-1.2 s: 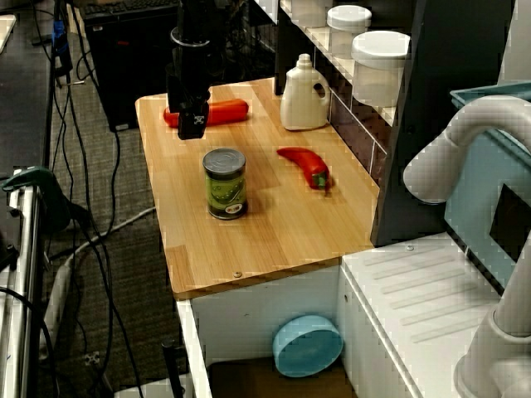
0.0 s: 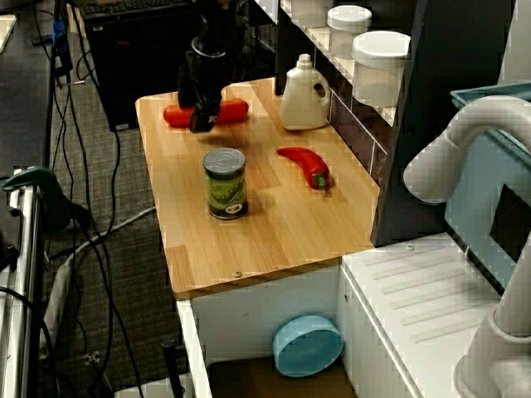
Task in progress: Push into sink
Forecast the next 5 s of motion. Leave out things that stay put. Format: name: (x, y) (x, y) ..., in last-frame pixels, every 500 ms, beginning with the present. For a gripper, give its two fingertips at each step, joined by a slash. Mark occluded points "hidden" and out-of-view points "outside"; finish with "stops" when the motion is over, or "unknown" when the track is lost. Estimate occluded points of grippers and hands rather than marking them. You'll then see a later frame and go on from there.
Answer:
green tin can: (225, 183) (225, 184) (225, 184) (225, 183) (227, 184) (229, 186) (237, 196) (247, 208) (258, 237) (264, 245) (265, 246)
black robot gripper: (186, 104)/(199, 129) (182, 107)/(194, 132) (175, 110)/(186, 135) (169, 113)/(180, 138) (169, 117)/(182, 142) (168, 120)/(184, 146) (183, 135)/(200, 162) (201, 152)/(220, 180) (216, 180)/(235, 211) (216, 185)/(235, 215) (207, 190)/(226, 221)

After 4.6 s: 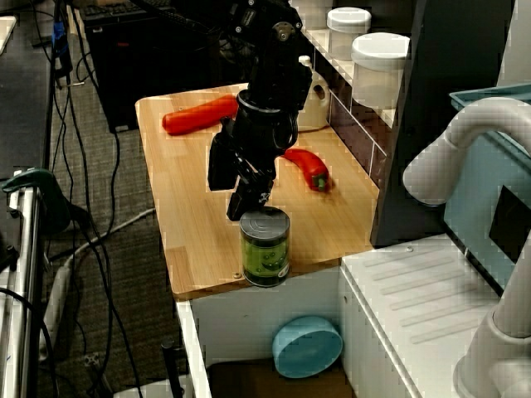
green tin can: (265, 246) (265, 246) (265, 245) (275, 274) hidden hidden hidden hidden hidden hidden hidden
black robot gripper: (217, 187)/(236, 216) (205, 191)/(223, 222) (201, 191)/(220, 220) (206, 217)/(225, 251) (212, 250)/(230, 289) (216, 273)/(233, 315) stops

